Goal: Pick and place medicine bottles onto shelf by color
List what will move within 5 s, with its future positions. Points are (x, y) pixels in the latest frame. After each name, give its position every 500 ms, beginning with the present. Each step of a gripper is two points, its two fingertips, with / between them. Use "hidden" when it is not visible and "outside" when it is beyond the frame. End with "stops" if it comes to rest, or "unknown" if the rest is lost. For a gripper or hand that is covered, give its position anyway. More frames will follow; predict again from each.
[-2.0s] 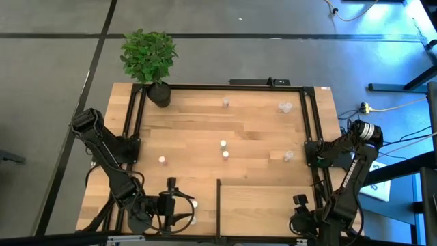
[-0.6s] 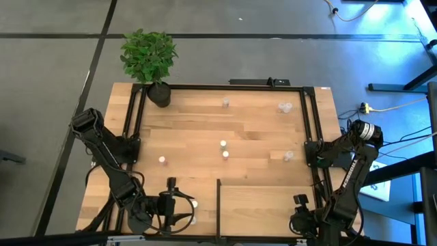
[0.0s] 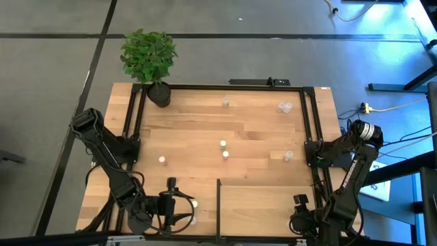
robot's right gripper: (294, 229)/(291, 219) (295, 230)/(292, 219) (296, 222)/(293, 211) (290, 218)/(288, 207) (288, 211)/(287, 200) (291, 215)/(289, 204) (292, 216)/(290, 206) (288, 213)/(287, 202) (269, 193)/(270, 183) (254, 179)/(252, 169) (261, 163)/(261, 153)

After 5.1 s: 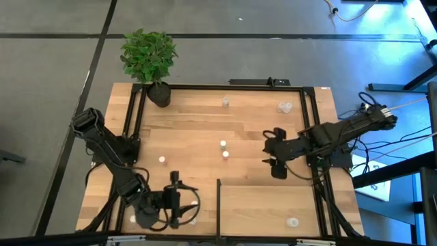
robot's left gripper: (199, 189)/(199, 203) (199, 172)/(201, 185) (198, 165)/(200, 177) (197, 164)/(200, 177) (199, 159)/(203, 171) stops
robot's right gripper: (263, 161)/(263, 152) (272, 151)/(275, 142) (285, 145)/(292, 140) (287, 149)/(294, 144) (286, 154)/(293, 149) (286, 153)/(293, 148) (288, 156)/(295, 151) (287, 156)/(294, 152) (282, 156)/(287, 152) (276, 158)/(279, 154) (271, 158)/(274, 153)

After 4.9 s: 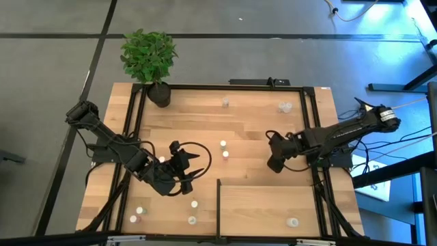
robot's left gripper: (200, 157)/(204, 168) (199, 156)/(202, 168) (198, 161)/(200, 173) (197, 164)/(199, 177) (195, 170)/(196, 183) (195, 172)/(196, 185) stops
robot's right gripper: (271, 158)/(274, 153) (269, 160)/(271, 154) (266, 162)/(268, 156) (263, 168)/(264, 161) (261, 177)/(261, 169) (261, 178)/(261, 170) (261, 178)/(261, 170) (261, 178)/(261, 170) (261, 187)/(260, 179) (266, 203)/(264, 195) (269, 219)/(266, 211)

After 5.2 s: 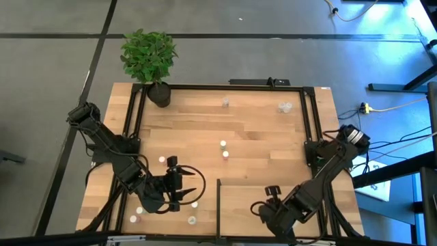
robot's right gripper: (271, 222)/(268, 213) (274, 226)/(273, 218) (274, 227)/(273, 218) (274, 227)/(273, 218) (275, 227)/(273, 218) (275, 226)/(274, 217) (276, 227)/(274, 217) (276, 227)/(274, 216) (277, 226)/(275, 216) (277, 228)/(275, 215) (279, 232)/(277, 219)

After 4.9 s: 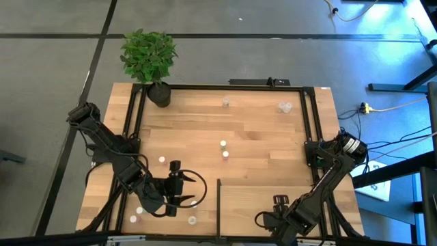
robot's left gripper: (195, 182)/(195, 196) (195, 182)/(194, 196) (195, 182)/(194, 196) (195, 182)/(195, 196) (195, 182)/(195, 196) (196, 180)/(196, 193) (197, 171)/(198, 184) (197, 172)/(198, 184) (198, 168)/(200, 180) stops
robot's right gripper: (279, 231)/(277, 219) (279, 231)/(277, 219) (269, 218)/(268, 204) (256, 188)/(257, 176) (243, 167)/(243, 156) (248, 157)/(247, 146) (245, 161)/(247, 151) (230, 156)/(236, 148) (226, 155)/(233, 148) (223, 156)/(230, 149) (223, 158)/(229, 151)

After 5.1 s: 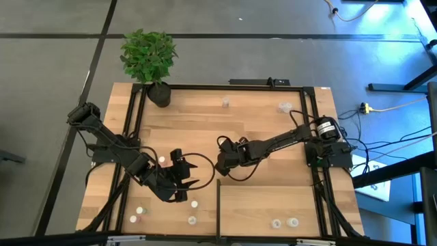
robot's left gripper: (197, 167)/(199, 180) (197, 168)/(199, 180) (197, 168)/(199, 180) (197, 168)/(199, 180) (196, 171)/(197, 184) (194, 175)/(195, 188) (195, 178)/(196, 191) (194, 185)/(193, 199) (195, 201)/(190, 214) stops
robot's right gripper: (223, 158)/(229, 151) (223, 157)/(228, 151) (224, 156)/(227, 153) (230, 164)/(232, 159) (238, 166)/(239, 160) (250, 173)/(251, 167) (257, 196)/(256, 189) (254, 223)/(253, 216) (256, 225)/(255, 218) stops

